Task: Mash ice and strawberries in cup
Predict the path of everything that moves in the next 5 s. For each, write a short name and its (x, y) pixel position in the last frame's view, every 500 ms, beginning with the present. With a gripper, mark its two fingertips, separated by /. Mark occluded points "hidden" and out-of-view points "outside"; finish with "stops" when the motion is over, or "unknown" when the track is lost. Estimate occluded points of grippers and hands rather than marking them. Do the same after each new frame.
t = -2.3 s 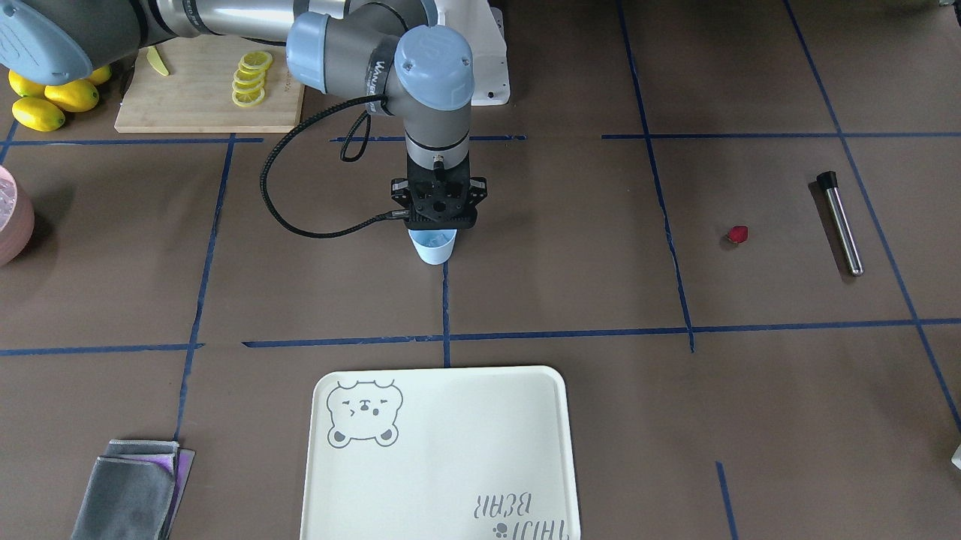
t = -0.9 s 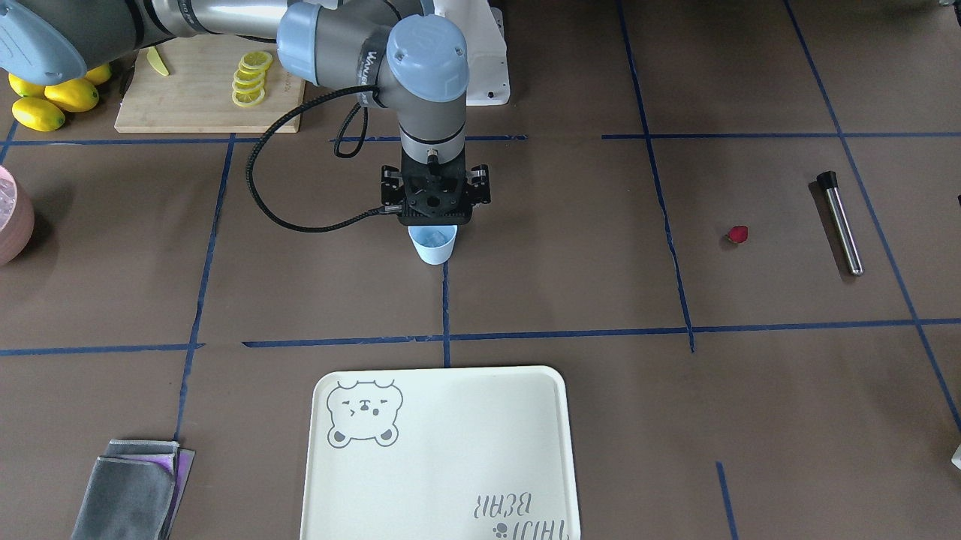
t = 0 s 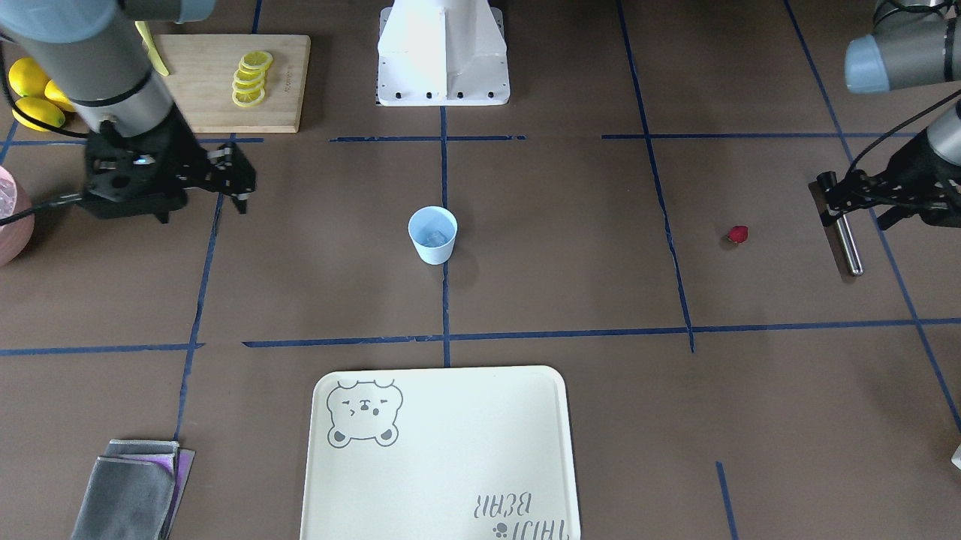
robot's left gripper: (881, 226)/(828, 222) (784, 228)/(736, 229) (757, 225)/(711, 227) (754, 225)/(710, 227) (755, 228)/(712, 230) (754, 230)/(713, 231) (756, 231)/(716, 233) (752, 233)/(718, 234) stops
robot's right gripper: (246, 212)/(175, 219) (90, 209)/(12, 220) (64, 206)/outside stops

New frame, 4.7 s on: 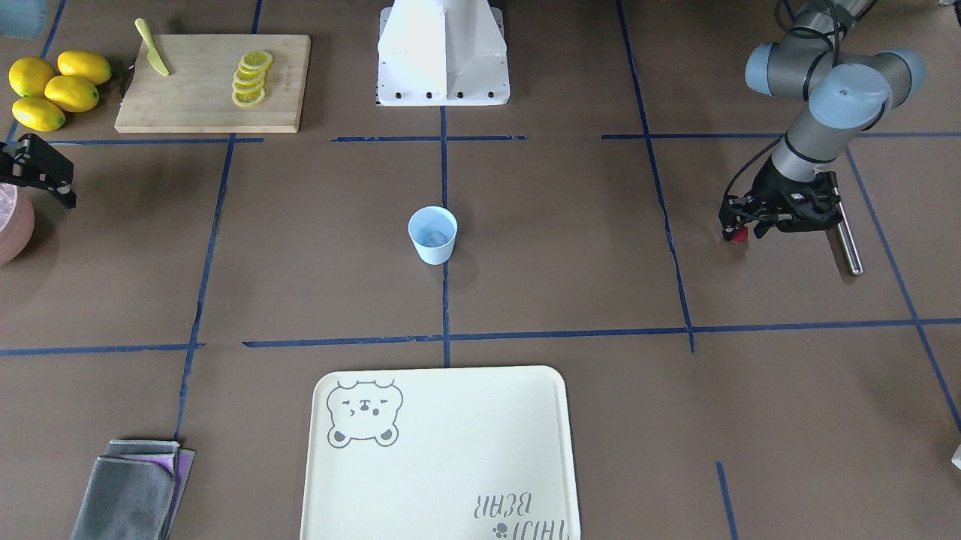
red strawberry: (737, 234) (739, 234) (715, 232) (626, 227) (538, 222) hidden hidden hidden hidden hidden hidden
robot's left gripper: (754, 236)/(725, 237) (749, 237)/(727, 238) (754, 235)/(739, 237) (730, 236)/(713, 240) (571, 219)/(553, 223) (457, 230)/(439, 234) (440, 240)/(422, 243) (443, 230)/(425, 233) (441, 216)/(424, 218) stops
robot's right gripper: (70, 203)/outside (69, 203)/outside (68, 202)/outside (36, 200)/outside outside outside stops

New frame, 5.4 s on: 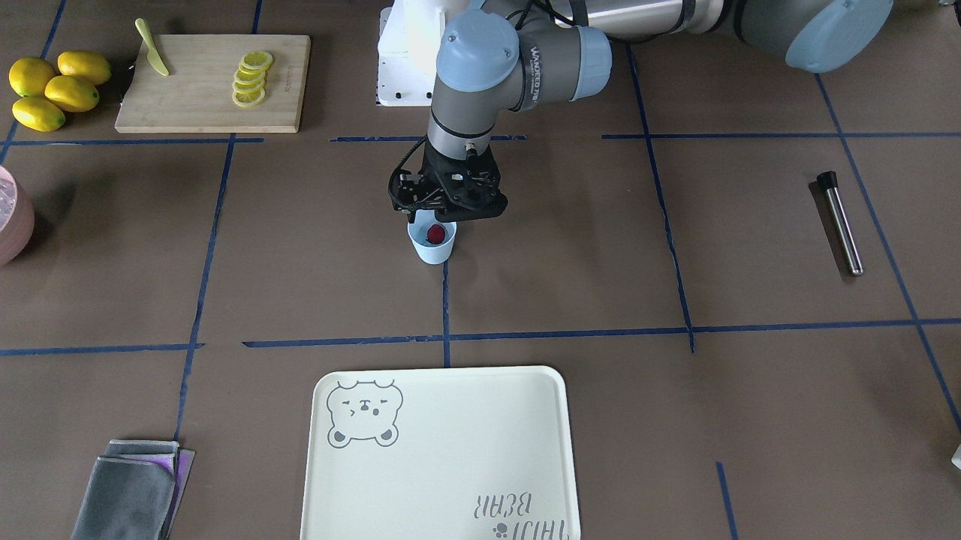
robot's left gripper: (464, 214)/(414, 219) (577, 229)/(521, 231) (725, 253)/(667, 248) (900, 253)/(838, 246) (945, 254)/(889, 251) (917, 266)/(868, 268) (882, 257)/(835, 258) (882, 244)/(836, 244) (871, 245)/(825, 244) (865, 246)/(826, 245) (855, 248)/(835, 247)

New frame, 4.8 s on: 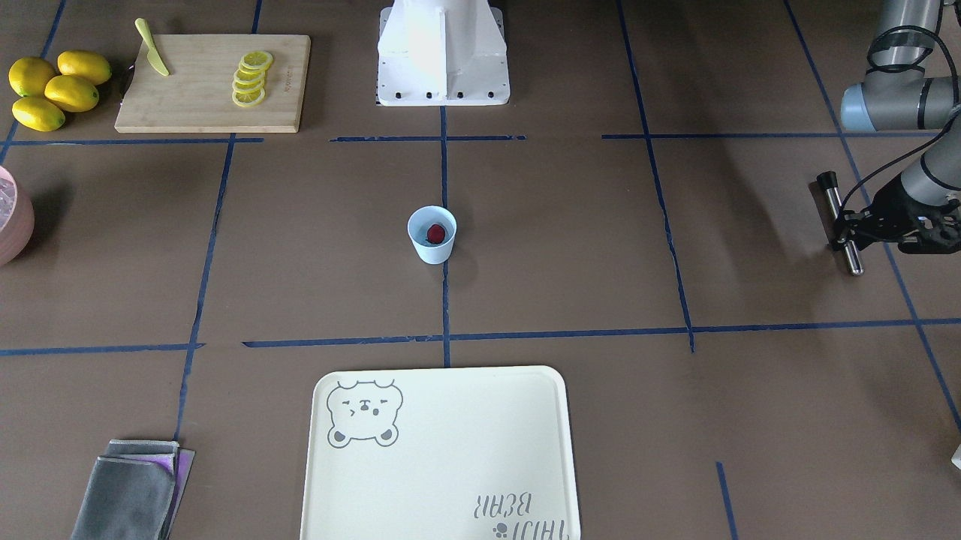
steel muddler with black tip: (841, 224) (840, 222) (839, 235) (839, 250) (816, 262) (736, 261) (646, 230) (557, 199) (487, 183) (464, 201) (450, 208)
robot's left gripper: (857, 247)/(832, 247) (851, 247)/(837, 246) (850, 245)/(835, 244) (864, 272)/(846, 270) (844, 289)/(823, 286) (754, 281)/(731, 274) (610, 215)/(590, 201) (515, 185)/(498, 169) (495, 192)/(479, 177) (470, 213)/(453, 200) (451, 222)/(435, 209)

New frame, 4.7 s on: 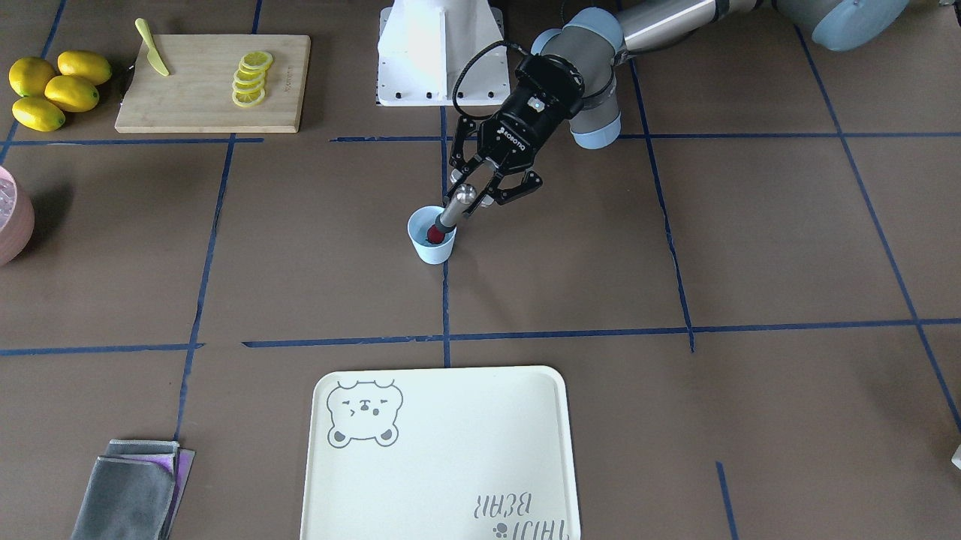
steel muddler with black tip: (455, 208) (446, 208) (438, 208) (437, 213) (439, 218) (441, 224) (438, 214) (439, 205) (468, 210) (544, 224) (678, 248)
robot's left gripper: (461, 216)/(445, 203) (446, 221)/(430, 209) (439, 217)/(424, 204) (442, 222)/(427, 210) (446, 229)/(430, 217) (447, 231)/(431, 220) (445, 229)/(429, 218) (437, 206)/(421, 193) (451, 194)/(434, 179) (552, 255)/(535, 241) (714, 293)/(698, 286)

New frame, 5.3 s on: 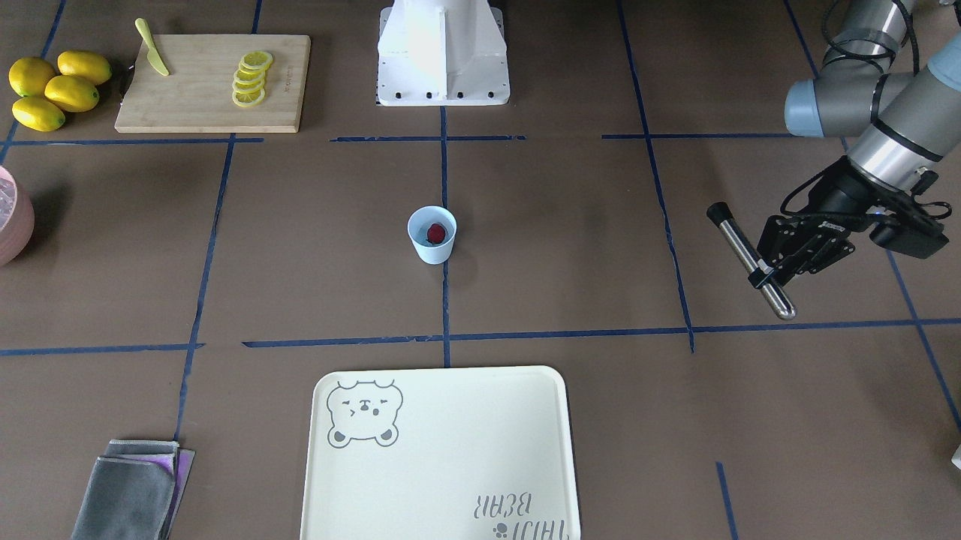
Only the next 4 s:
steel muddler with black tip: (751, 261) (789, 251) (827, 241) (859, 237) (877, 240) (877, 240) (875, 242) stops
robot's left gripper: (764, 290)/(750, 286) (796, 280)/(782, 279) (830, 262)/(816, 261) (876, 263)/(861, 262) (890, 265)/(875, 265) (890, 265)/(875, 264) (894, 263)/(874, 262) (913, 260)/(864, 257) (943, 261)/(890, 255)

